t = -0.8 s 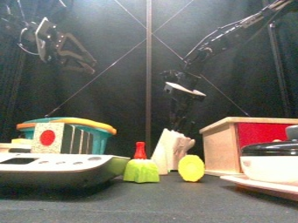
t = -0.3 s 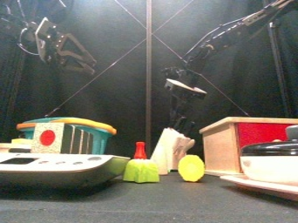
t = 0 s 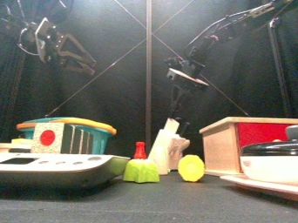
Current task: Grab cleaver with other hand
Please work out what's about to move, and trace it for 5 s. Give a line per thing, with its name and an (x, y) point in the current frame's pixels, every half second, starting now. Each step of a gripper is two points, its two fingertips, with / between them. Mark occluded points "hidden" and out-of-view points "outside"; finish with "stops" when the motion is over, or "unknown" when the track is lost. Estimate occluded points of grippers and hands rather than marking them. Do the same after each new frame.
white cleaver with black handle: (169, 130) (168, 111) (164, 101) (159, 92) (158, 90) (157, 90) (156, 89) (156, 88) (155, 87) (155, 87) (153, 84)
robot's left gripper: (88, 67)/(88, 58) (88, 68)/(87, 59) (87, 70)/(86, 61) (86, 72)/(85, 62) (89, 48)/(84, 20) (91, 0)/outside (91, 13)/outside (90, 8)/outside outside (99, 32)/(98, 5) (100, 29)/(96, 9)
robot's right gripper: (171, 103)/(176, 104) (173, 81)/(177, 83) (181, 70)/(184, 73) (177, 63)/(179, 67) (176, 62)/(178, 66) stops

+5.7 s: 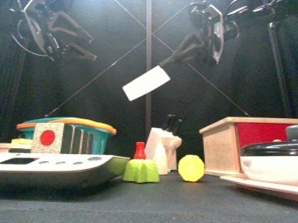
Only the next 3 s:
white cleaver with black handle: (150, 81) (148, 80) (135, 77) (128, 72) (127, 71) (122, 75) (108, 87)
robot's left gripper: (90, 54)/(84, 35) (89, 58)/(82, 41) (97, 65)/(87, 48) (98, 79)/(89, 63) (98, 74)/(94, 67) (91, 72)/(90, 71) (78, 76)/(77, 75)
robot's right gripper: (174, 54)/(175, 60) (173, 53)/(173, 58) (165, 50)/(165, 56) (158, 45)/(158, 52) (157, 45)/(157, 51) (155, 49)/(155, 56) (141, 72)/(143, 78)

